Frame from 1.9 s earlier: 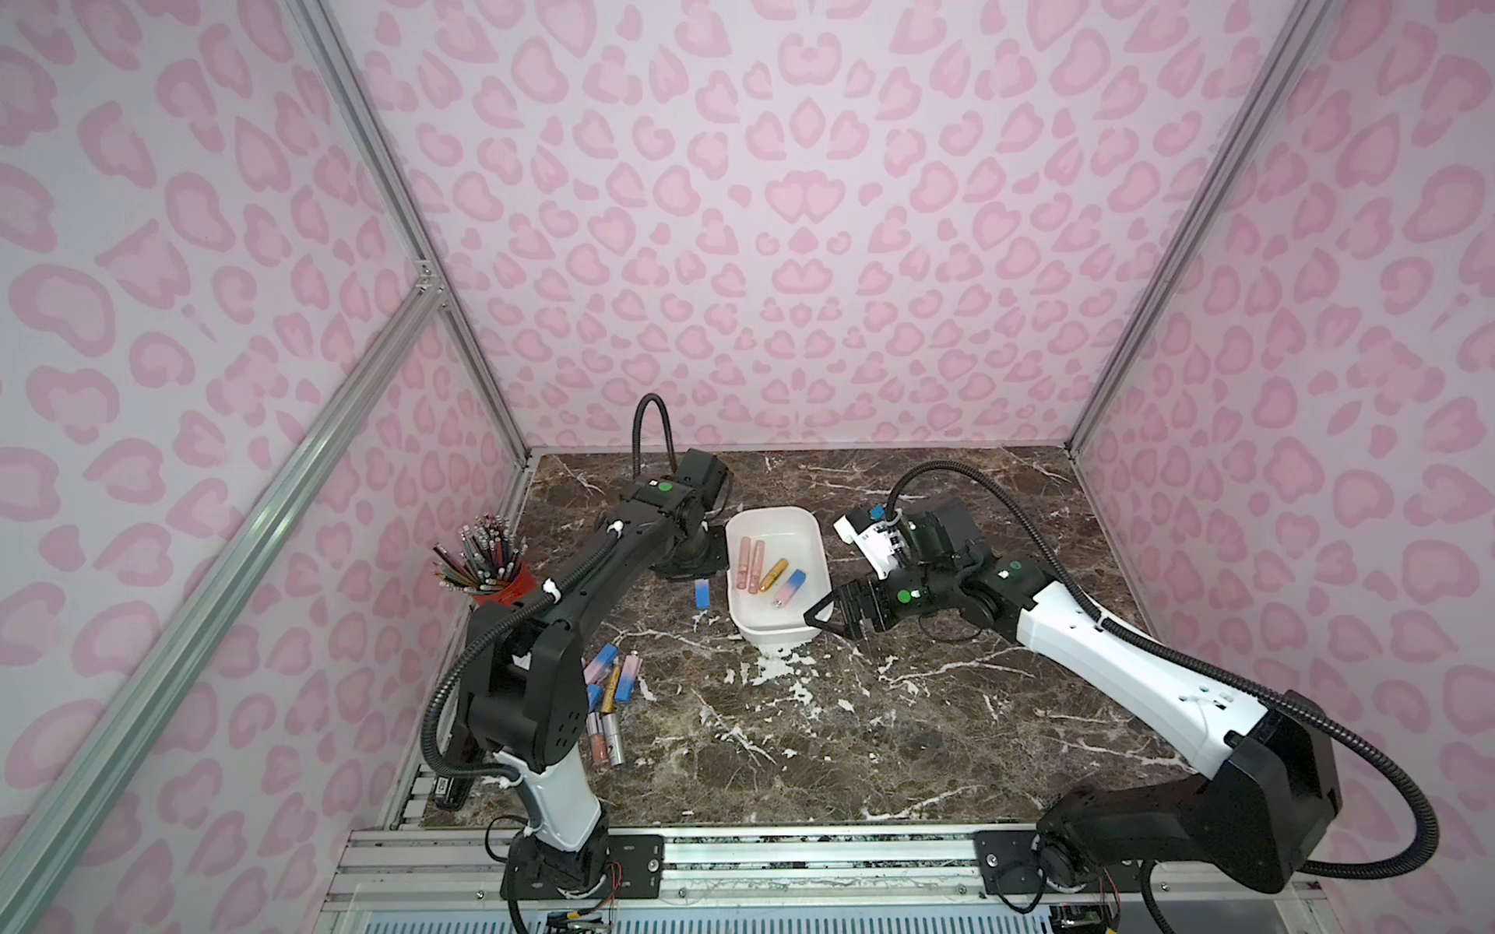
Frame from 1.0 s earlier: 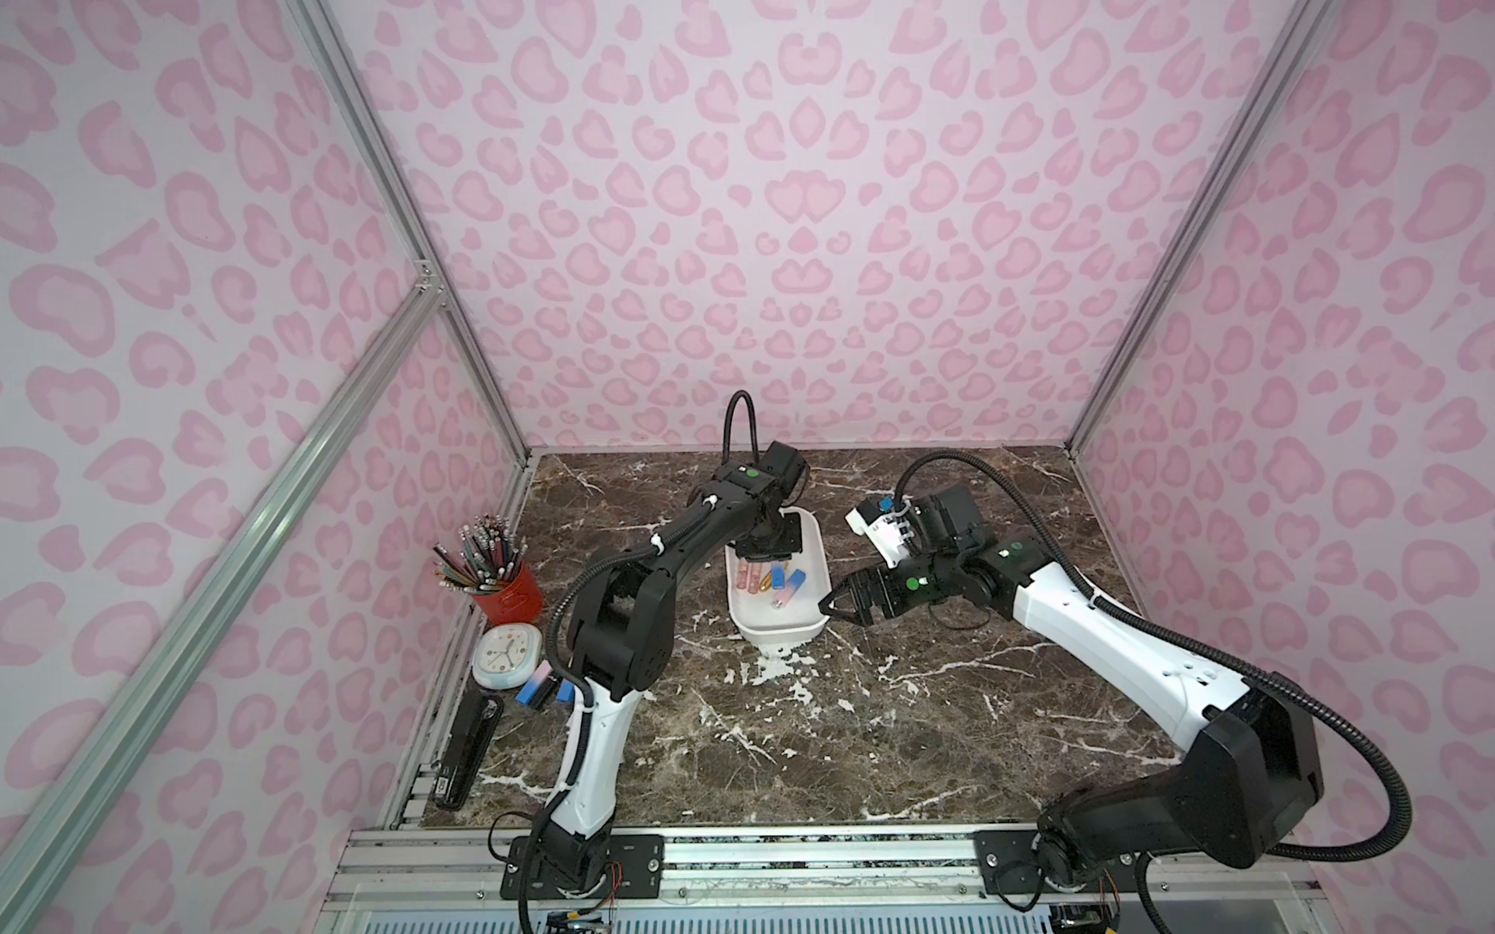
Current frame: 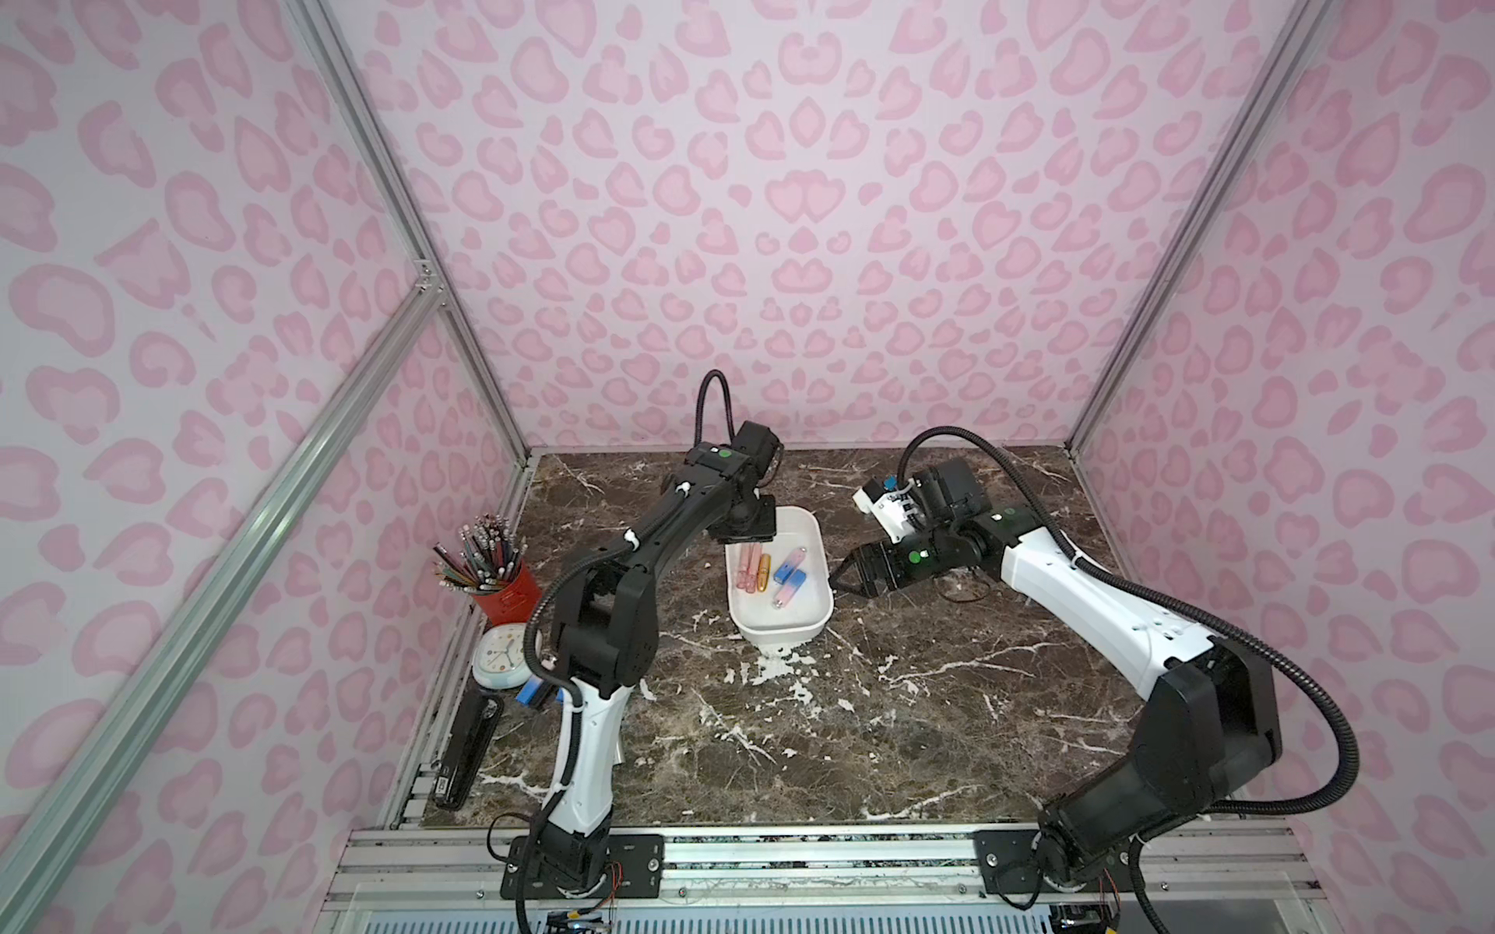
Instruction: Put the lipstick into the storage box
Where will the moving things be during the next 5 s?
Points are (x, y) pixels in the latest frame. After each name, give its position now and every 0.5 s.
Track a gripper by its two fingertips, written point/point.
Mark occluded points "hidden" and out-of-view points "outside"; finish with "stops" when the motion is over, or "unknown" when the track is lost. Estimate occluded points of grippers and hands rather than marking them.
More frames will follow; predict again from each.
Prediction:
pink and blue lipstick: hidden (626, 677) (626, 677) (628, 677) (636, 677) (645, 677) (675, 604) (736, 552) (776, 546) stops
robot's left gripper: (741, 538)/(764, 536) (672, 605)/(690, 603) (631, 655)/(659, 651) (624, 666)/(654, 659) (625, 674)/(655, 667) (642, 672)/(652, 670) (669, 596)/(680, 594) (743, 535)/(753, 534) (773, 541)/(783, 540) (782, 542)/(791, 541) (769, 516)/(790, 514)
robot's right gripper: (831, 582)/(869, 571) (830, 581)/(874, 566) (831, 607)/(874, 588) (823, 622)/(867, 599) (814, 630)/(859, 603) (813, 630)/(858, 604) (810, 628)/(849, 601) (810, 619)/(849, 594) (817, 612)/(857, 589) (830, 604)/(872, 583) (836, 607)/(879, 588)

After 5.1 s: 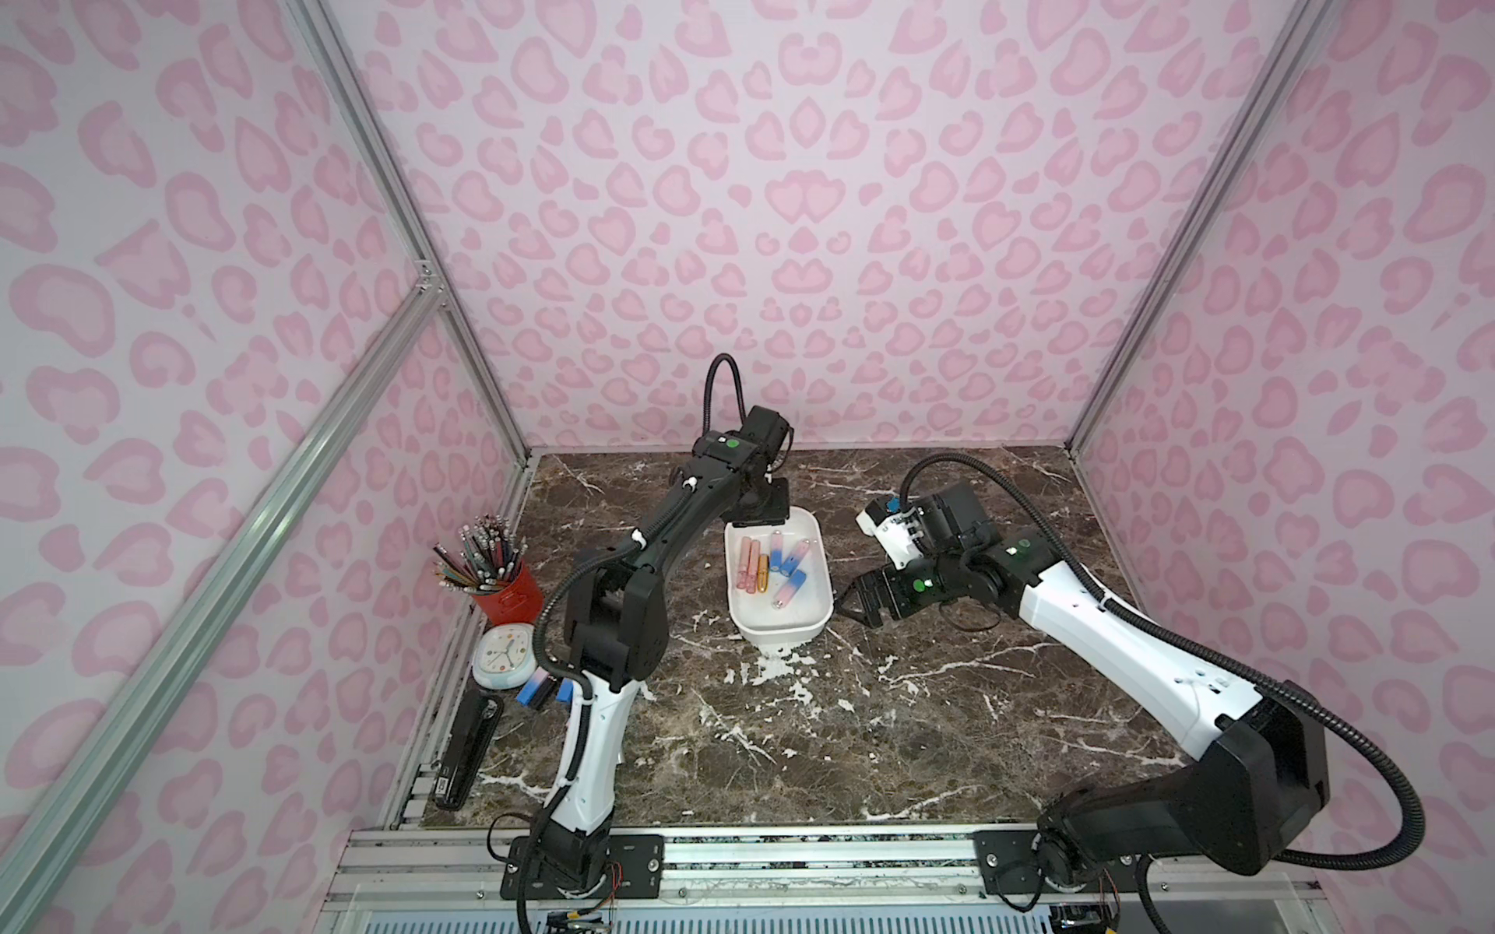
gold lipstick: hidden (619, 689) (619, 689) (619, 689) (621, 689) (633, 682) (663, 622) (733, 561) (779, 556) (796, 572) (813, 588)
robot's left gripper: (757, 519)/(778, 517) (650, 631)/(676, 626) (623, 679)/(649, 671) (611, 684)/(636, 677) (613, 689)/(638, 682) (625, 686)/(636, 683) (651, 617)/(660, 615) (730, 545)/(739, 544) (782, 554)/(790, 554) (790, 561)/(801, 560) (789, 565)/(810, 563)
robot's right gripper: (836, 607)/(879, 589) (829, 632)/(873, 606) (823, 657)/(865, 628) (826, 653)/(870, 627) (824, 648)/(869, 623) (827, 648)/(872, 624) (834, 643)/(881, 619) (840, 641)/(888, 615) (855, 647)/(904, 620) (865, 647)/(915, 622) (868, 637)/(919, 614)

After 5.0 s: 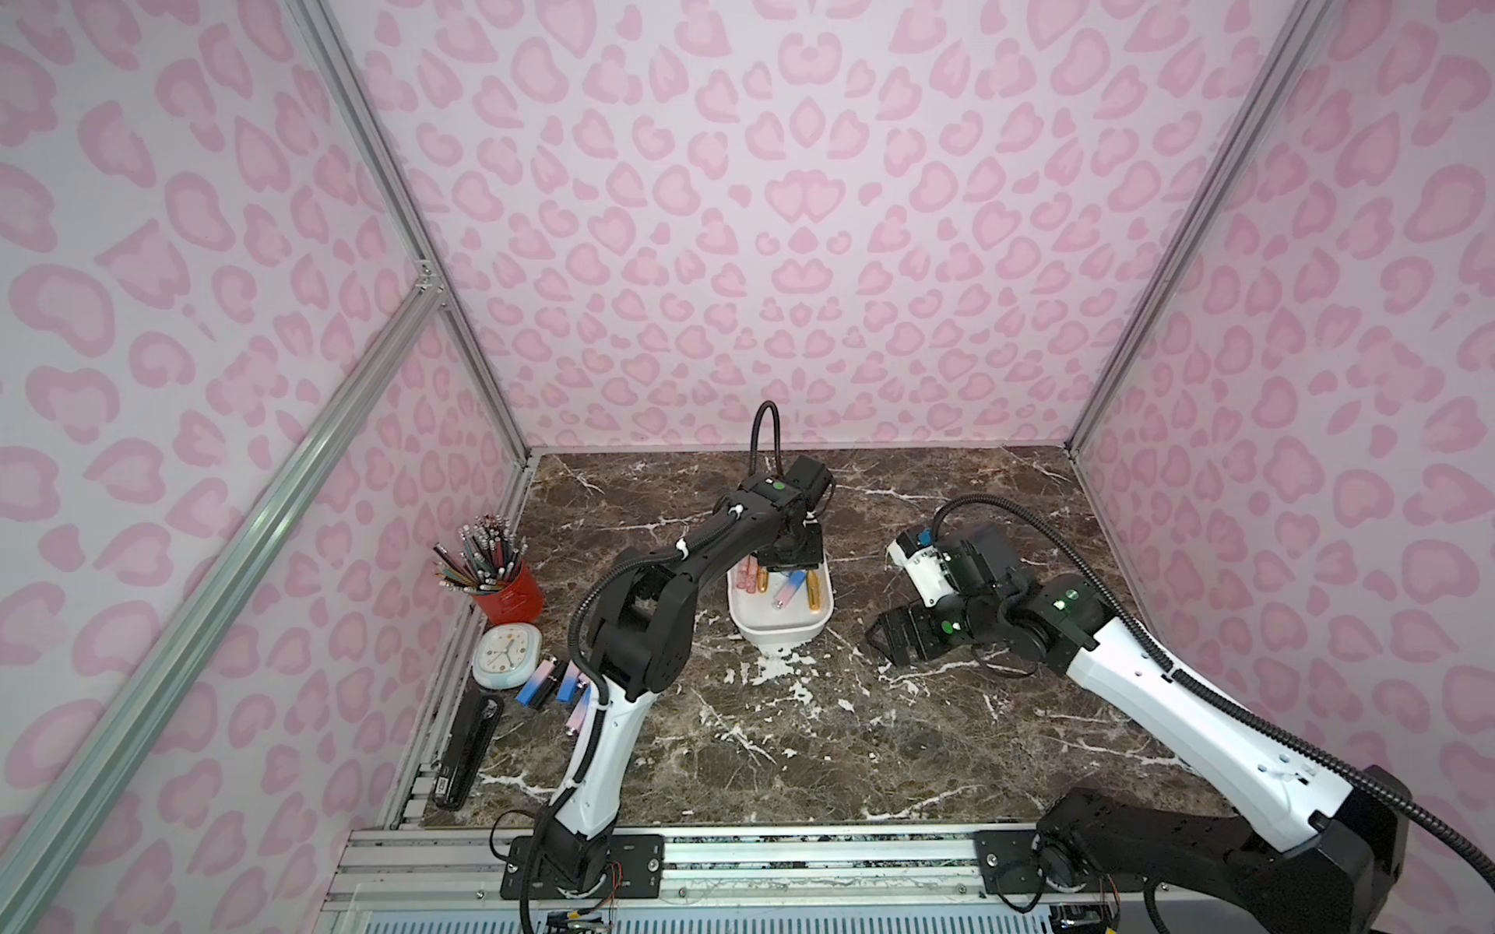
silver lipstick: hidden (612, 738) (612, 738) hidden (619, 736) hidden hidden (740, 551) (764, 567) (774, 578) (771, 577)
robot's left gripper: (789, 565)/(810, 563) (676, 650)/(700, 644) (621, 722)/(648, 705) (605, 745)/(632, 722) (619, 738)/(631, 728) (633, 707)/(643, 700) (666, 609)/(677, 603) (738, 549)/(748, 546) (775, 558)/(785, 556) (771, 566)/(795, 562) (692, 620)/(719, 614)
robot's right gripper: (868, 637)/(919, 614) (847, 628)/(895, 606) (829, 625)/(874, 604) (824, 625)/(868, 604) (818, 621)/(861, 600) (824, 615)/(868, 596) (833, 601)/(877, 583) (847, 592)/(892, 576) stops

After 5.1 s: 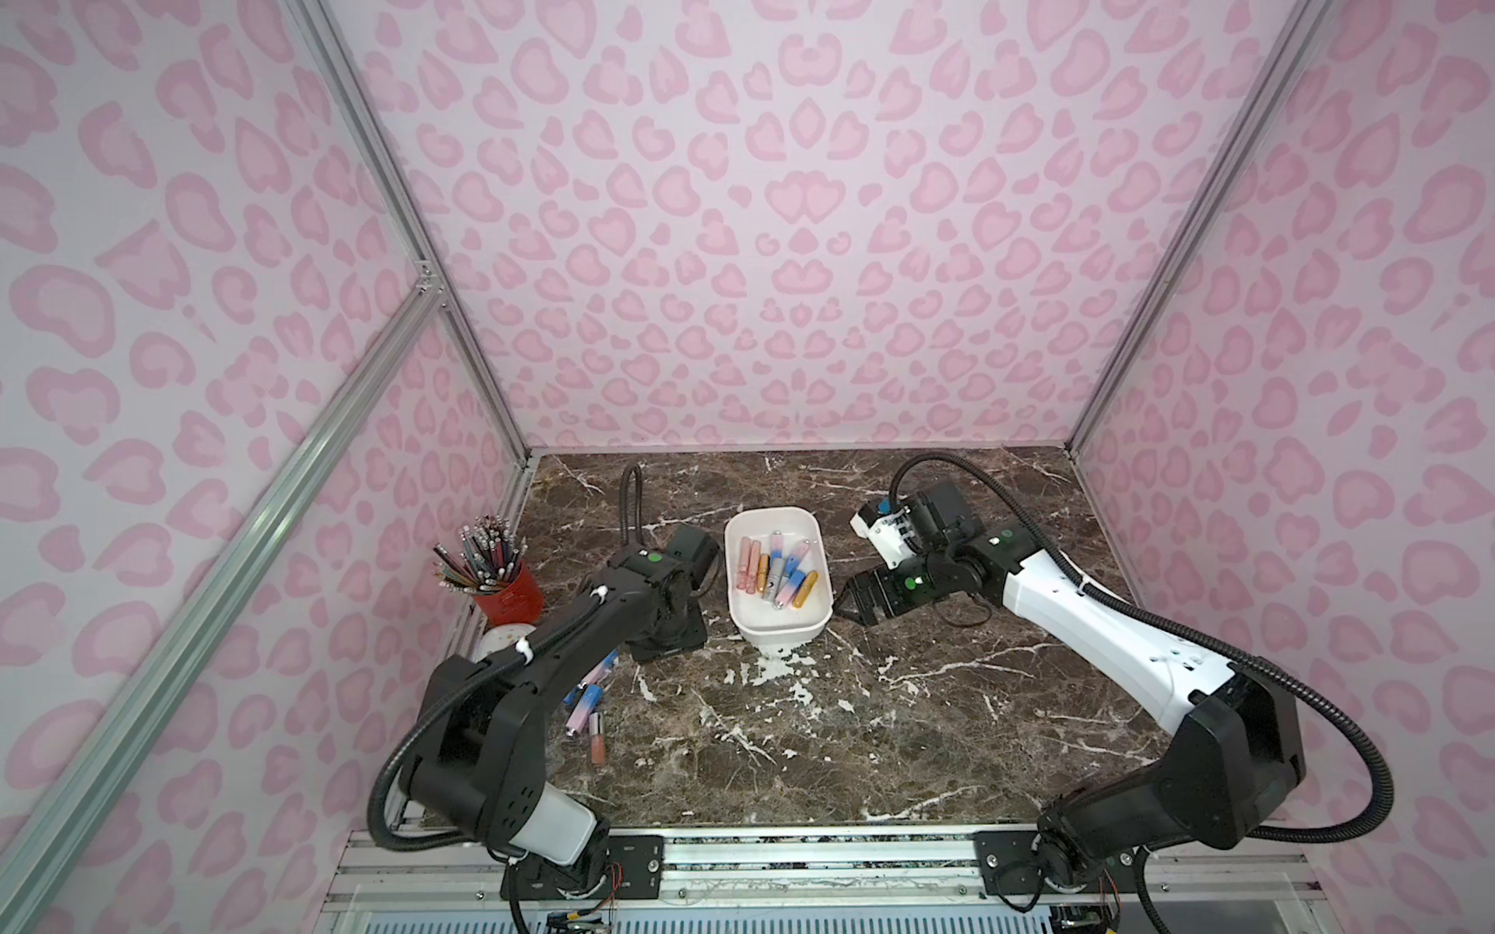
coral lipstick with silver cap: (596, 738) (596, 738) (596, 738) (599, 740) (627, 694) (672, 610) (750, 558) (764, 559) (740, 570) stops
robot's left gripper: (655, 653)/(685, 644) (604, 732)/(635, 715) (592, 739)/(623, 718) (593, 743)/(622, 724) (617, 722)/(624, 717) (679, 597)/(691, 592) (758, 559)/(768, 556) (768, 549)/(790, 545) (665, 586)/(692, 579) (585, 692)/(624, 677) (571, 722)/(608, 702)

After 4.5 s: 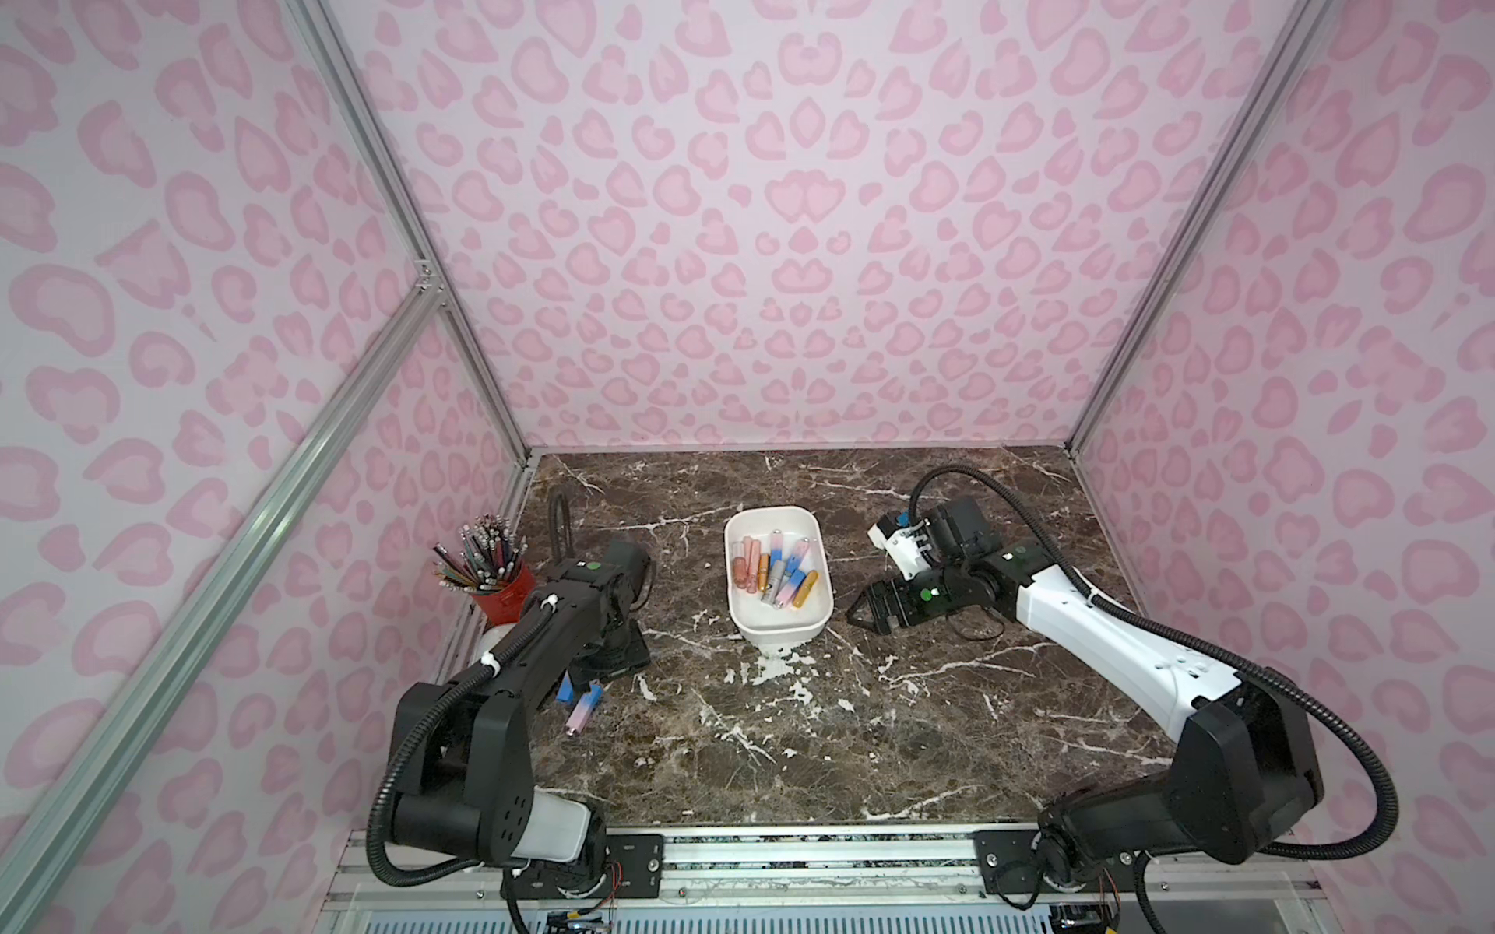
pink and blue lipstick: (584, 708) (587, 706) (591, 705) (610, 696) (684, 615) (753, 590) (788, 583) (800, 586) (813, 588) hidden hidden
robot's left gripper: (589, 688)/(627, 673) (570, 723)/(607, 703) (582, 724)/(608, 710) (612, 705)/(616, 703) (683, 628)/(693, 625) (768, 577)/(777, 575) (781, 580)/(798, 577) (739, 572)/(770, 565) (603, 639)/(635, 622) (607, 643)/(636, 627) (598, 651)/(633, 637)
robot's right gripper: (848, 618)/(890, 605) (842, 616)/(883, 604) (838, 608)/(881, 598) (833, 606)/(876, 596) (836, 609)/(878, 596) (818, 626)/(859, 602) (810, 662)/(844, 624) (811, 723)/(841, 670) (729, 730)/(762, 675) (711, 701)/(746, 650) (744, 691)/(779, 647)

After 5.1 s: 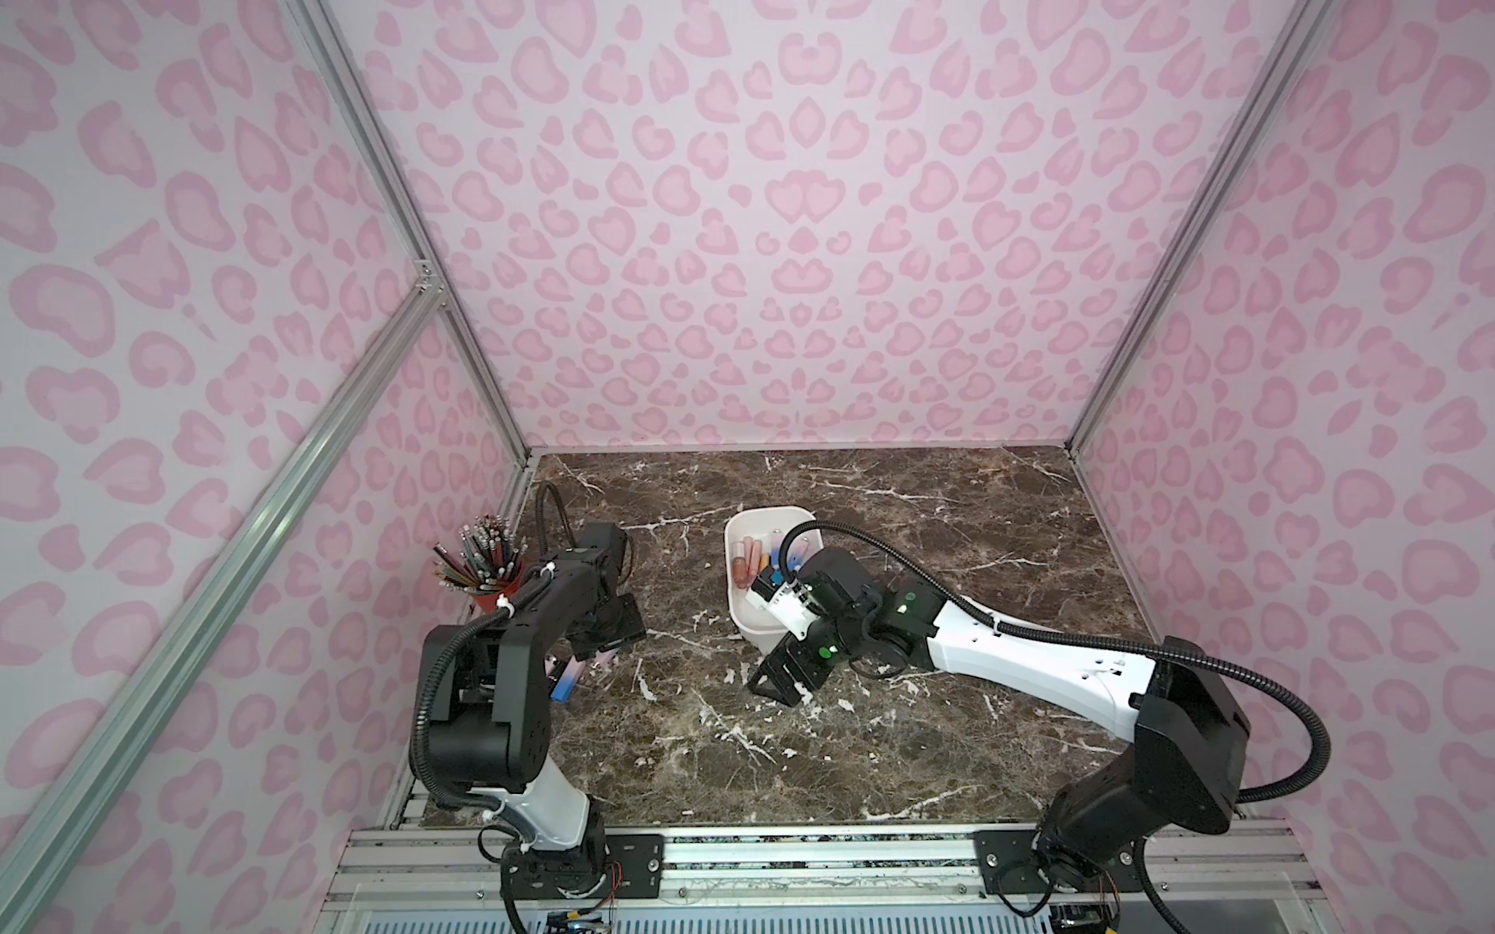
pink and blue lipstick: (612, 644) (618, 649) (631, 631) (705, 595) (775, 569) (789, 585) (787, 588) hidden hidden hidden hidden
robot's left gripper: (596, 653)/(632, 640) (605, 653)/(634, 644) (629, 640)/(637, 637) (702, 551)/(711, 549) (787, 567)/(795, 566) (781, 582)/(806, 579) (713, 572)/(744, 568) (577, 659)/(617, 646) (555, 671)/(594, 658) (563, 679)/(597, 669) (573, 681)/(594, 675)
robot's right gripper: (751, 688)/(786, 646) (759, 667)/(795, 631) (760, 659)/(796, 625) (796, 670)/(836, 637) (832, 682)/(873, 647) (844, 670)/(889, 639) (797, 641)/(839, 608) (728, 657)/(762, 617) (723, 652)/(755, 615) (747, 633)/(780, 604) (751, 625)/(784, 599)

